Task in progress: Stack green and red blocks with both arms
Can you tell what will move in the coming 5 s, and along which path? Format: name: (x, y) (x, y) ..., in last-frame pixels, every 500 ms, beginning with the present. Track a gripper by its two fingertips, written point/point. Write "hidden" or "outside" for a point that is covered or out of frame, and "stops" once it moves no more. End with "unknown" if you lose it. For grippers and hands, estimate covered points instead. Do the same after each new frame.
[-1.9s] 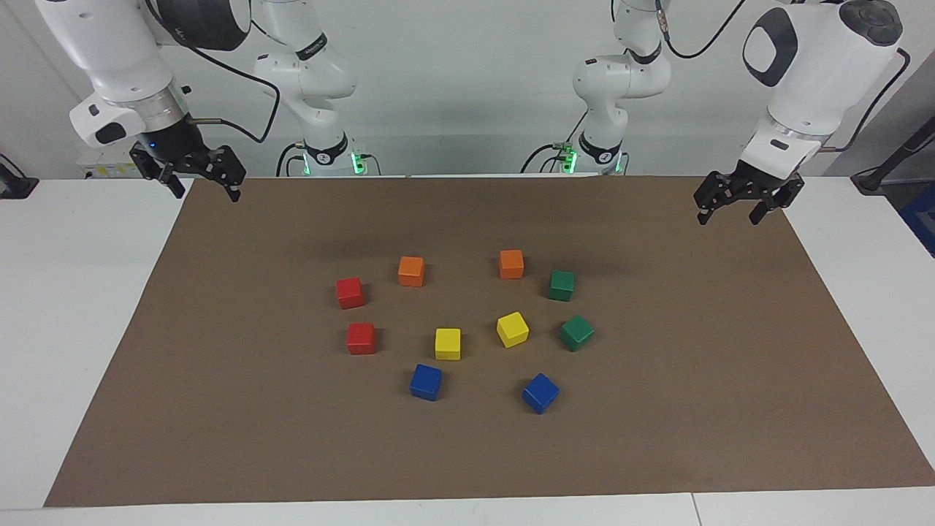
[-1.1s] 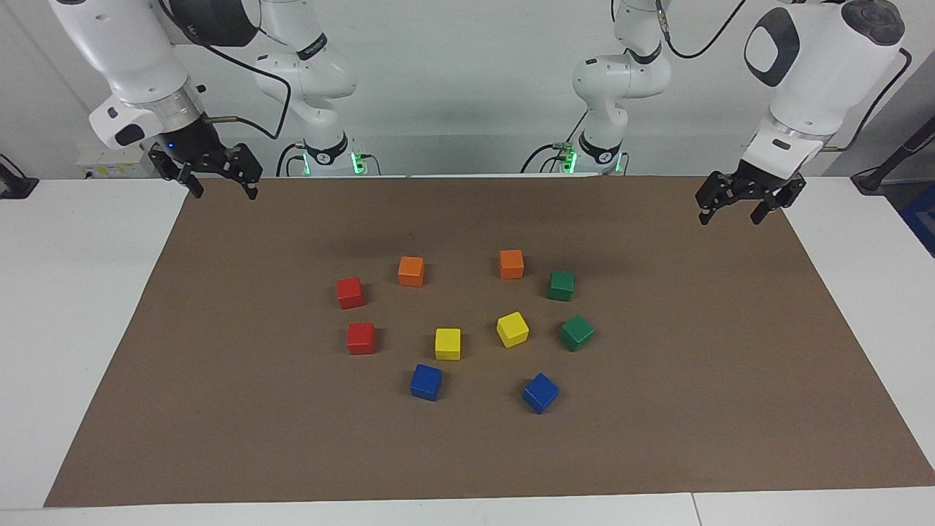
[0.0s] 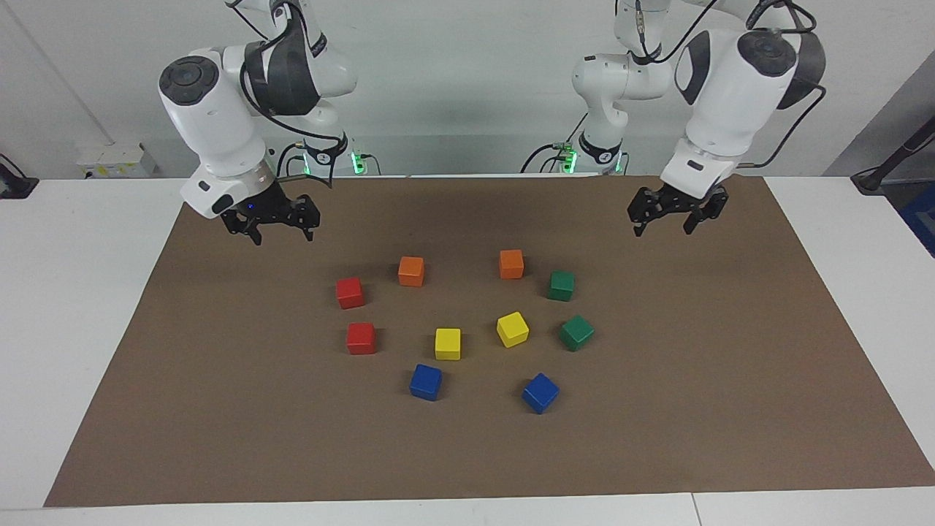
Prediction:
red cube: (351, 292) (351, 292) (351, 292) (351, 292) (351, 292) (351, 292) (351, 292) (350, 293) (318, 294) (272, 298) (258, 311)
green cube: (561, 285) (561, 285) (561, 285) (561, 285) (561, 285) (561, 285) (563, 286) (586, 286) (655, 293) (710, 306) (705, 314)
robot's left gripper: (643, 232)/(688, 229) (580, 262)/(621, 258) (558, 276)/(597, 274) (549, 281)/(587, 280) (543, 287)/(580, 287) (543, 287)/(580, 287) (550, 289)/(572, 289) (602, 287)/(625, 286) (685, 297)/(708, 296) (699, 308)/(721, 305) (694, 315)/(715, 311)
robot's right gripper: (260, 241)/(307, 238) (281, 260)/(326, 255) (300, 282)/(344, 277) (316, 288)/(358, 284) (322, 290)/(362, 286) (323, 290)/(363, 286) (324, 292)/(364, 289) (334, 295)/(365, 291) (332, 292)/(355, 291) (246, 293)/(270, 295) (249, 310)/(274, 309)

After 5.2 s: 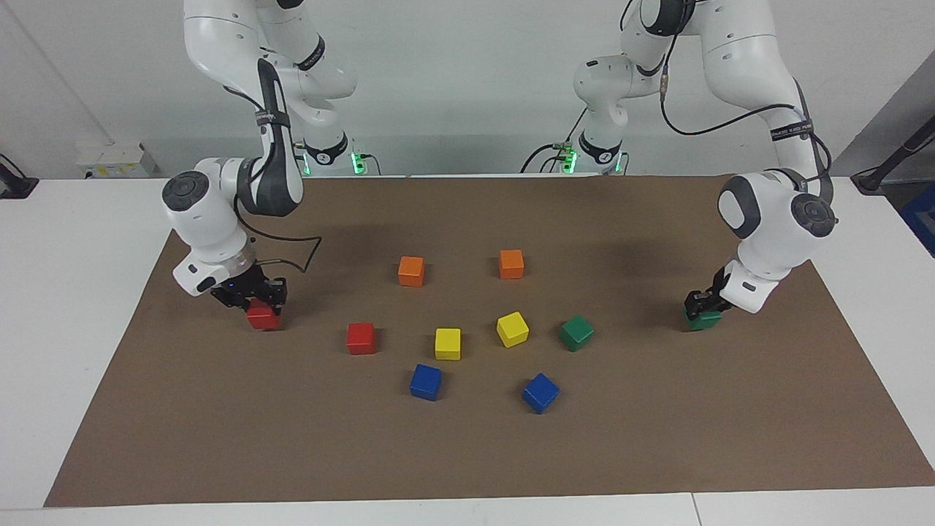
green cube: (576, 333) (576, 333) (576, 333) (576, 333) (576, 333) (576, 333) (576, 333) (576, 333) (589, 327) (611, 317) (633, 308)
robot's left gripper: (693, 316)/(714, 313) (688, 319)/(709, 316) (686, 320)/(721, 314) (677, 328)/(711, 315) (609, 333)/(640, 313) (577, 341)/(608, 320) (567, 346)/(598, 326) (564, 346)/(594, 327) (564, 348)/(594, 328) (565, 346)/(587, 331) (597, 331)/(616, 319)
robot's right gripper: (251, 313)/(276, 312) (256, 313)/(280, 311) (257, 312)/(281, 310) (248, 310)/(286, 307) (232, 303)/(277, 298) (284, 300)/(333, 296) (316, 326)/(363, 322) (328, 335)/(374, 332) (335, 344)/(378, 342) (339, 345)/(380, 343) (350, 341)/(374, 341)

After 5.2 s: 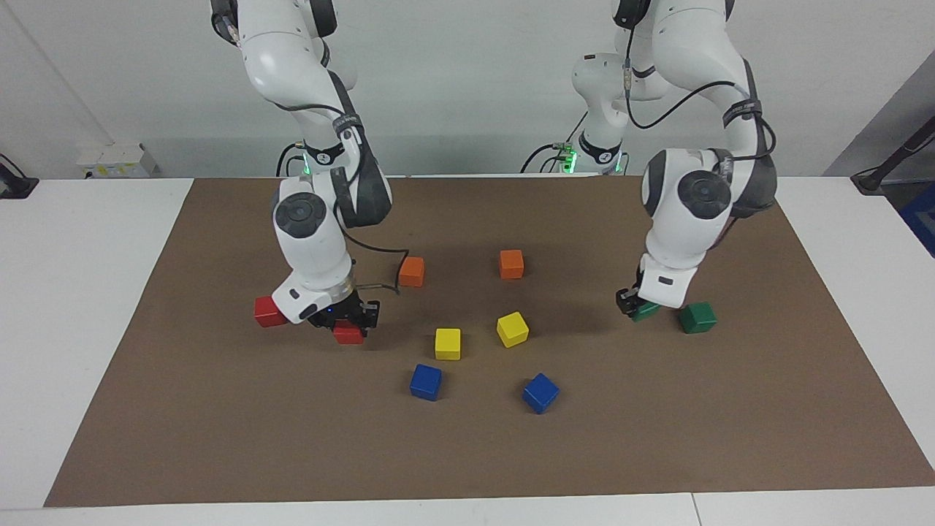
red cube: (348, 329) (280, 308) (248, 293) (246, 291) (246, 294) (254, 295) (257, 291) (256, 289) (253, 295) stops
green cube: (641, 304) (704, 297) (722, 299) (719, 302) (717, 304) (712, 305) stops
robot's left gripper: (632, 313)/(654, 303) (696, 301)/(719, 298) (707, 305)/(731, 305) (707, 306)/(729, 305) (705, 309)/(727, 306) (701, 310)/(723, 307) (699, 310)/(721, 307) (698, 309)/(719, 307) (691, 309)/(726, 304) (707, 295)/(745, 290) (717, 255)/(758, 251)
robot's right gripper: (338, 334)/(363, 335) (267, 311)/(295, 311) (232, 297)/(260, 295) (236, 295)/(262, 293) (238, 298)/(263, 296) (243, 300)/(269, 298) (247, 294)/(272, 291) (245, 295)/(270, 292) (241, 302)/(267, 299) stops

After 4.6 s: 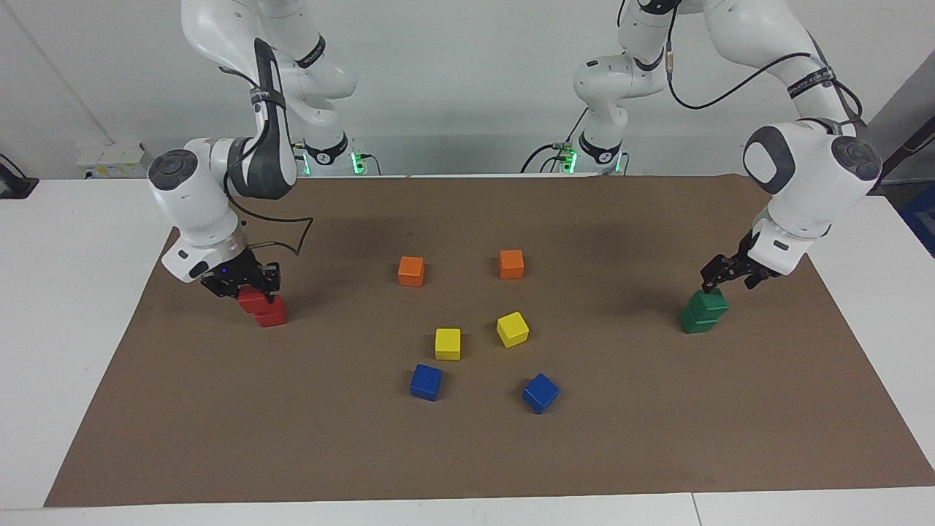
robot's left gripper: (709, 289)/(748, 285) (718, 247)/(760, 243) (718, 208)/(761, 205) (700, 205)/(744, 203) (705, 207)/(750, 205) (697, 207)/(742, 204) (698, 206)/(743, 203) (699, 206)/(744, 203) (699, 206)/(744, 203) (691, 206)/(737, 204) (691, 206)/(737, 204)

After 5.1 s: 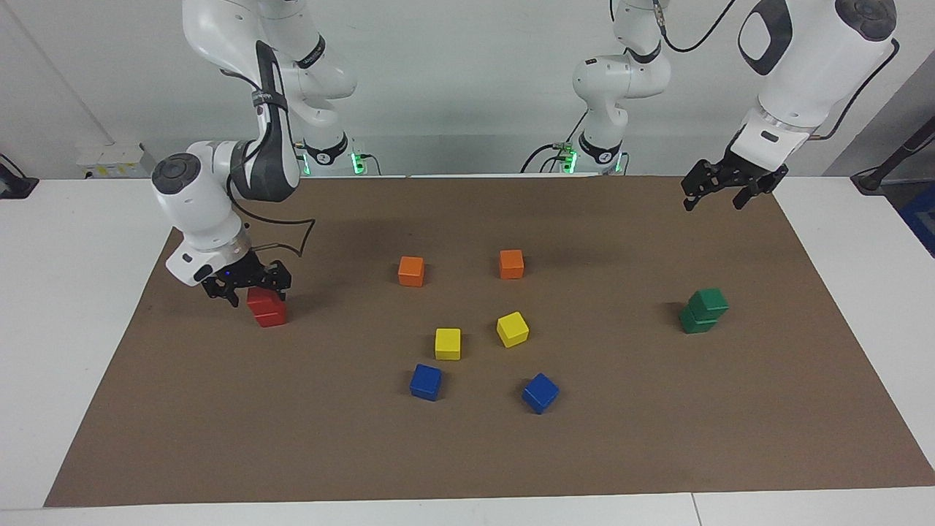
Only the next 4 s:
robot's right gripper: (234, 300)/(278, 295) (201, 225)/(254, 220) (184, 195)/(238, 191) (192, 191)/(245, 188) (189, 182)/(243, 180) (189, 181)/(243, 178) (185, 186)/(240, 184) stops

